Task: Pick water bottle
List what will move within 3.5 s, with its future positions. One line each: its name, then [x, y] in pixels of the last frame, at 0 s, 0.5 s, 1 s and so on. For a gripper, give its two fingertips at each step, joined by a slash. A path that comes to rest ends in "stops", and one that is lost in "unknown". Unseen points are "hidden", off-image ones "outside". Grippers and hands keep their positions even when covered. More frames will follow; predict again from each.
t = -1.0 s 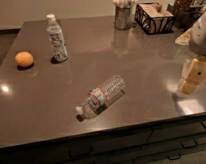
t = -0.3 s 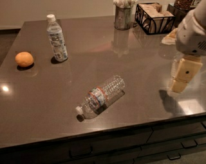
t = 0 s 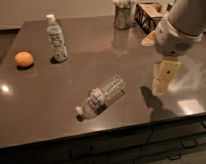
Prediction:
clear water bottle with red-edged label: [101, 97] [101, 97] [101, 97] [101, 97] [101, 97] [101, 98] [100, 93] [100, 86]
robot gripper: [142, 44]/[157, 94] [115, 52]/[138, 99] [100, 60]/[129, 103] [92, 67]/[126, 107] [92, 77]/[118, 106] [95, 86]/[109, 102] [95, 82]/[108, 96] [95, 76]/[108, 91]

